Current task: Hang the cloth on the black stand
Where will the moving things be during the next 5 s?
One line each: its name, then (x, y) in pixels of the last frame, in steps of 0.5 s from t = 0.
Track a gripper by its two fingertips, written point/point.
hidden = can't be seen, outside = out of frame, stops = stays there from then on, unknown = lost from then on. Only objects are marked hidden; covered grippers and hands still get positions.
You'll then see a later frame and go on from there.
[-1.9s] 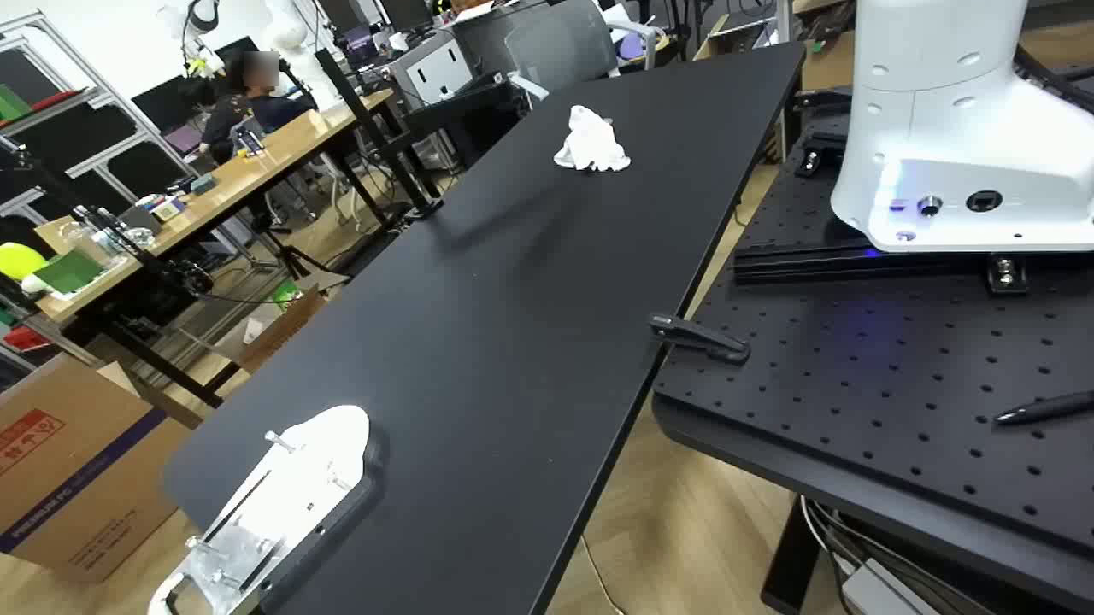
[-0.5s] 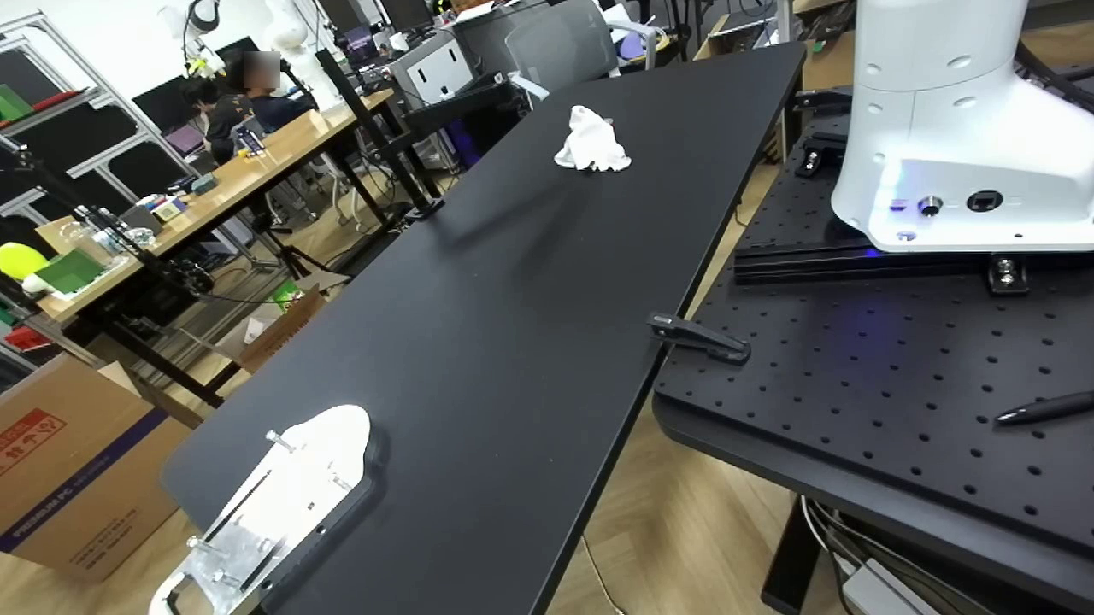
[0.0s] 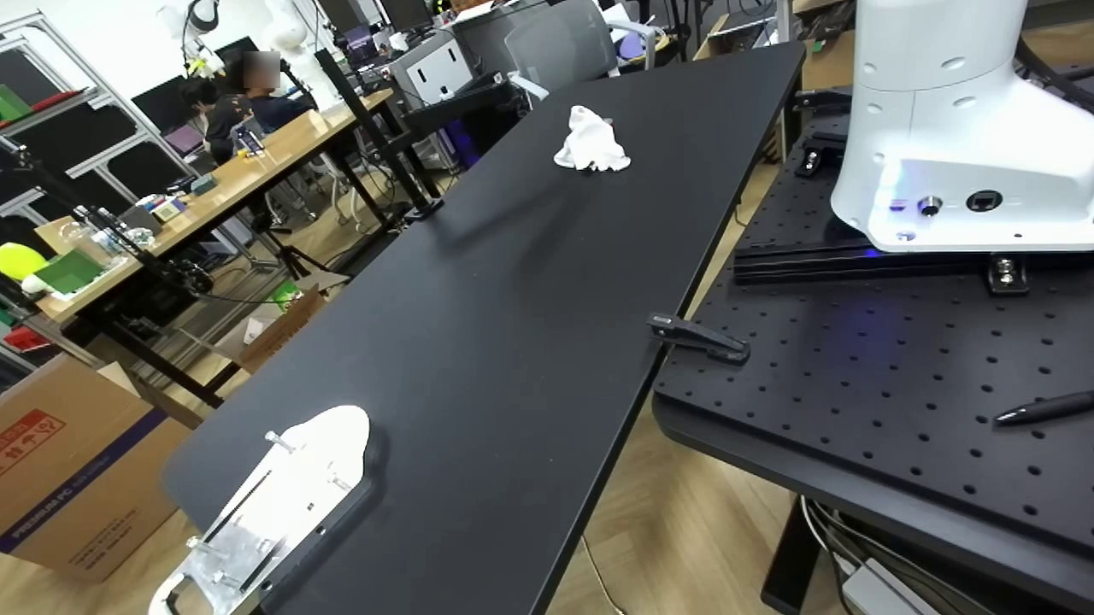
white cloth: (591, 143) (591, 143) (591, 143) (591, 143) (591, 143) (591, 143) (591, 143) (593, 145) (586, 150) (577, 145) (557, 125)
black robot gripper: outside outside (586, 39)/(583, 27) (598, 58)/(604, 39) (593, 68)/(601, 46) (593, 88)/(601, 66) (596, 114)/(603, 94) (597, 119)/(602, 112) (577, 127)/(582, 123) (558, 115)/(563, 112) (536, 85)/(541, 83)

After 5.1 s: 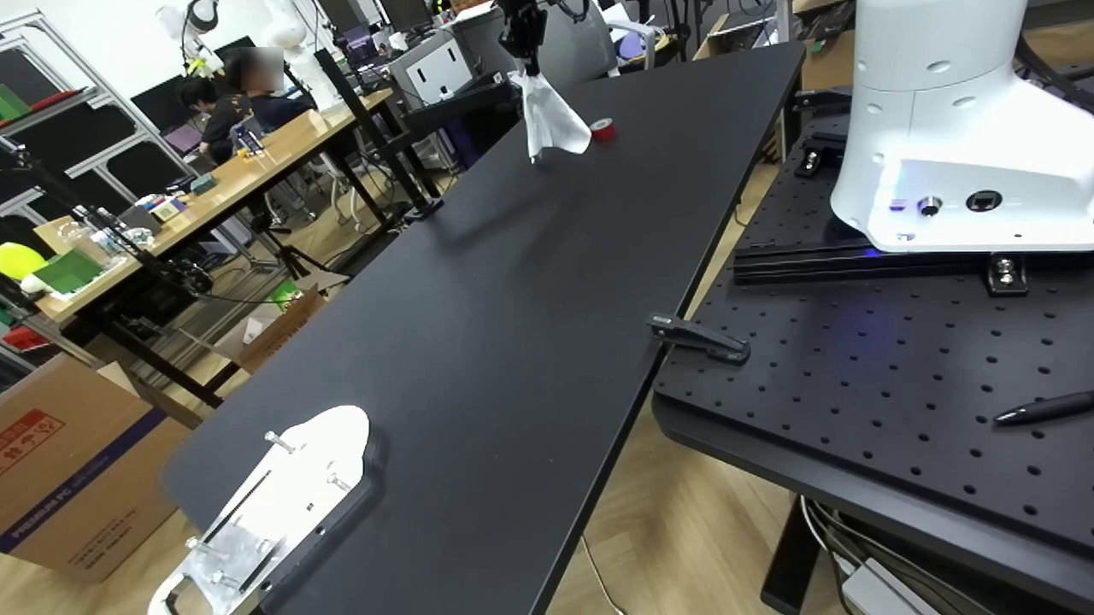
white cloth: (550, 118) (522, 78) (485, 41) (488, 51) (491, 61) (493, 72) (495, 78) (497, 84) (503, 92) (518, 122) (538, 159)
black robot gripper: (530, 75)/(535, 73) (497, 31)/(503, 29) outside outside (470, 17)/(475, 15) (479, 30)/(484, 28) (482, 45)/(489, 42) (482, 64)/(490, 59) (481, 84)/(493, 73) (468, 71)/(486, 56) (452, 46)/(474, 28)

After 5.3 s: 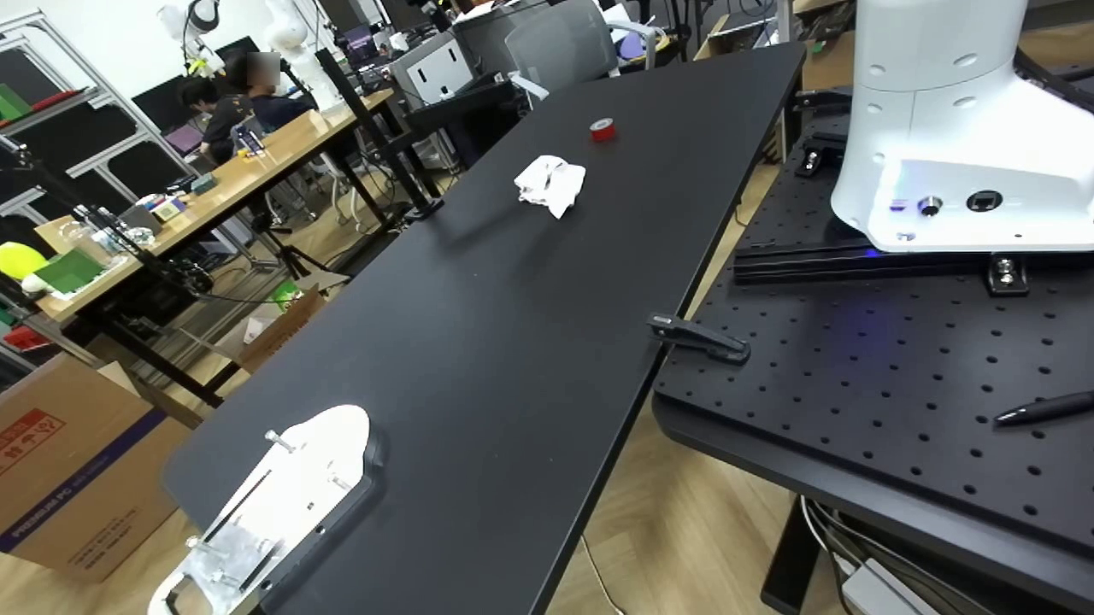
black robot gripper: (441, 29)/(467, 9) (499, 33)/(528, 9) (531, 56)/(562, 31) (549, 85)/(581, 63) (549, 91)/(575, 72) (554, 98)/(567, 84) (564, 100)/(561, 93) (563, 108)/(550, 101) (560, 115)/(538, 109) (560, 120)/(532, 114) (560, 124)/(532, 119)

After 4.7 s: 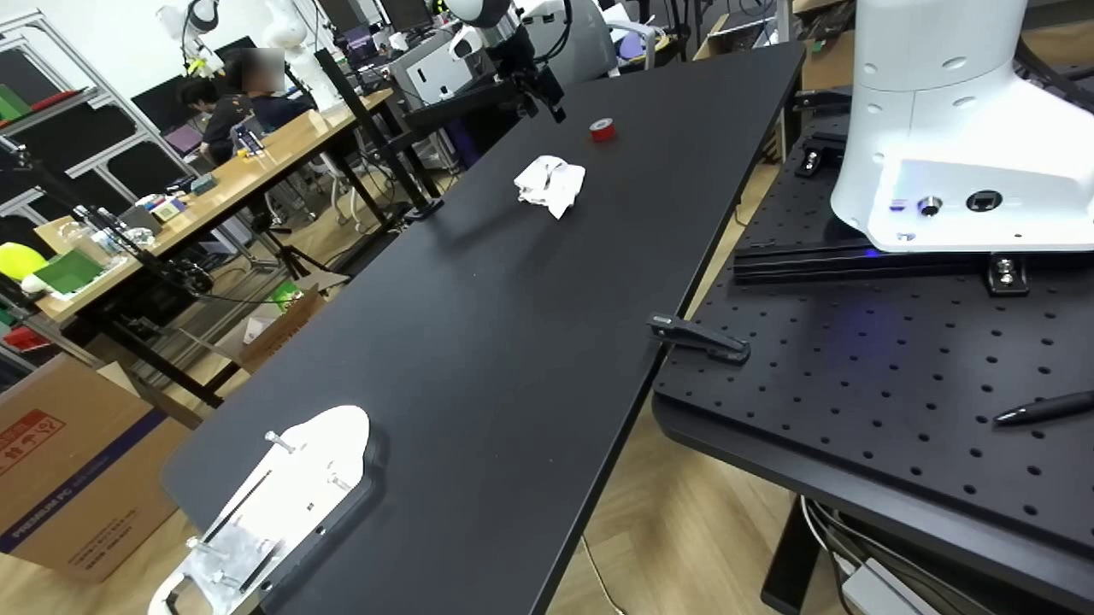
white cloth: (550, 184) (550, 184) (550, 184) (550, 184) (550, 184) (552, 184) (555, 183) (549, 156) (496, 109) (437, 76) (429, 60)
black robot gripper: (561, 121)/(532, 114) (559, 126)/(532, 122) (566, 134)/(533, 132) (574, 142)/(535, 142) (576, 158)/(536, 155) (574, 170)/(543, 160) (565, 168)/(556, 165) (550, 131)/(545, 129) (492, 79)/(487, 79) (422, 42)/(415, 42) (414, 22)/(407, 24)

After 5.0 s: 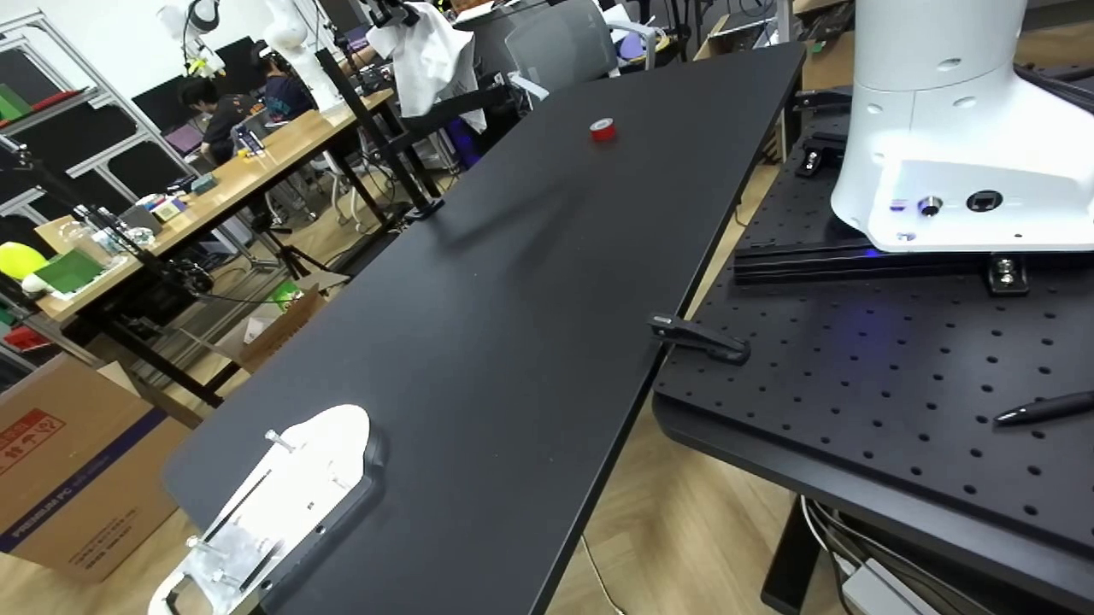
white cloth: (429, 60) (452, 63) (455, 80) (456, 98) (446, 105) (452, 112) (462, 118) stops
black robot gripper: (414, 22)/(407, 24) (439, 21)/(432, 21) (443, 44)/(437, 44) (446, 68)/(439, 70) (435, 74)/(428, 76) (448, 84)/(442, 85) (466, 93)/(459, 95) (476, 98)/(469, 102) (476, 103)/(466, 108) (470, 114)/(452, 118) (456, 113)/(439, 118)

